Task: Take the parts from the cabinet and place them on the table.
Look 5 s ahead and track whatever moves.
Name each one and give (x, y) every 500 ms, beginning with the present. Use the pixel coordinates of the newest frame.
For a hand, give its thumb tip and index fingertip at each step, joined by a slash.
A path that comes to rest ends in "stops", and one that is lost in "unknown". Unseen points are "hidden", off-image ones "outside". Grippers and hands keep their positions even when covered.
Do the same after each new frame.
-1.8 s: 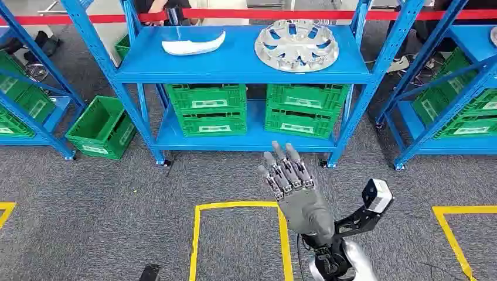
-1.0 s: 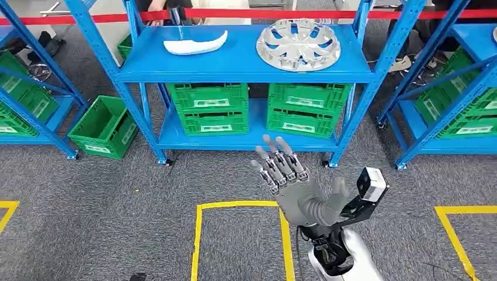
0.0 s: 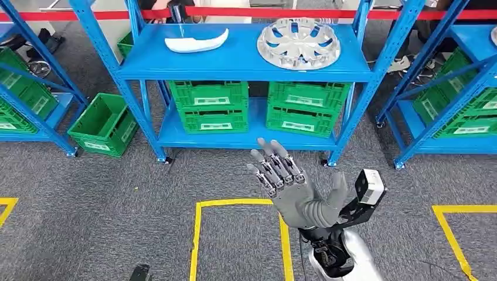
silver hubcap: (298, 44) (294, 43) (291, 50) (290, 57) (292, 69) (289, 76) (288, 85) (282, 102) (283, 115) (291, 123) (299, 130)
right robot hand: (339, 173)/(273, 141) (340, 174)/(272, 142) (339, 175)/(270, 144) (339, 175)/(268, 145) (340, 179)/(269, 149) (338, 179)/(268, 150) (339, 180)/(269, 151) (338, 181)/(267, 152) (332, 191)/(266, 154) (322, 207)/(266, 157) (310, 218)/(267, 157)

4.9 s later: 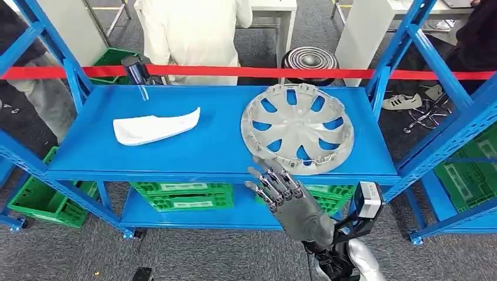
silver hubcap: (297, 130) (304, 133) (310, 137) (312, 139) (314, 141) (306, 141) (314, 143) (306, 142) (316, 144) (311, 148) (322, 150)
right robot hand: (315, 220)/(266, 159) (292, 209)/(267, 147) (270, 199)/(268, 134) (273, 194)/(279, 134) (283, 190)/(291, 136) (298, 185)/(293, 145) (306, 185)/(295, 140) (305, 185)/(297, 149) (312, 189)/(308, 167) (320, 195)/(316, 175) (327, 197)/(325, 182)

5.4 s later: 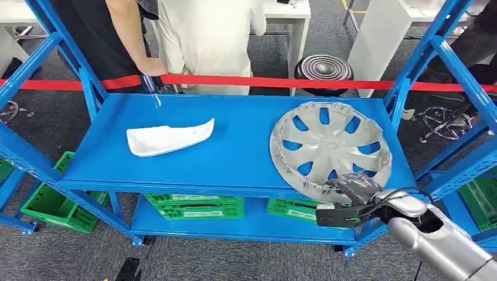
silver hubcap: (331, 153) (337, 156) (331, 151) (304, 123) (284, 95) (267, 99) (268, 102) (264, 107) (257, 132) (266, 140) (268, 136)
right robot hand: (328, 198)/(325, 186) (331, 201)/(327, 187) (325, 197)/(322, 180) (305, 183)/(307, 159) (302, 189)/(308, 160) (311, 207)/(304, 173) (322, 213)/(304, 176) (325, 214)/(303, 178) (327, 244)/(301, 206) (334, 256)/(306, 216) (336, 252)/(308, 212)

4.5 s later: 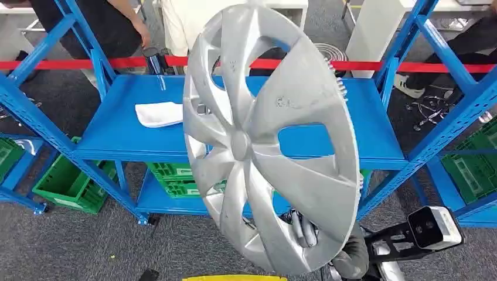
silver hubcap: (266, 140) (268, 136) (270, 133) (273, 128) (282, 121) (276, 120) (279, 120) (282, 120) (288, 119) (294, 117) (299, 115)
right robot hand: (334, 256)/(306, 216) (336, 252)/(308, 212) (339, 247)/(309, 209) (340, 244)/(310, 205) (349, 241)/(316, 199) (346, 243)/(311, 200) (350, 245)/(314, 201) (354, 248)/(317, 202) (358, 250)/(321, 204) (363, 253)/(326, 204) (366, 254)/(328, 204)

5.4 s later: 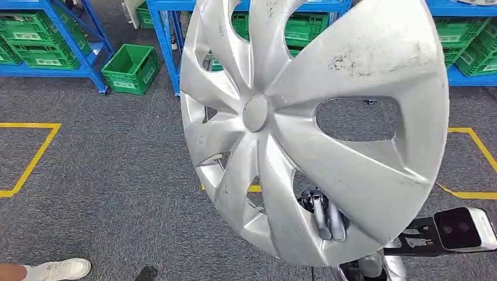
silver hubcap: (298, 115) (301, 116) (298, 117) (297, 118) (302, 122) (310, 127) (318, 132) (328, 130) (329, 128) (334, 125) (337, 126)
right robot hand: (365, 255)/(328, 205) (367, 258)/(329, 207) (366, 260)/(328, 208) (365, 261)/(327, 210) (369, 266)/(330, 215) (375, 272)/(336, 222) (381, 278)/(342, 229) (386, 277)/(348, 229) (388, 279)/(349, 232) stops

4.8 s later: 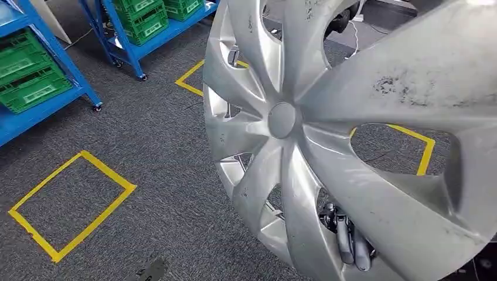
silver hubcap: (337, 125) (336, 127) (344, 133) (350, 126) (356, 119) (357, 118) (355, 118) (351, 119) (349, 120) stops
right robot hand: (391, 279)/(352, 230) (390, 280)/(351, 234) (395, 280)/(356, 242) (401, 280)/(362, 238) (407, 280)/(368, 234) (407, 280)/(368, 231) (405, 279)/(366, 229) (403, 279)/(364, 229) (401, 279)/(362, 230) stops

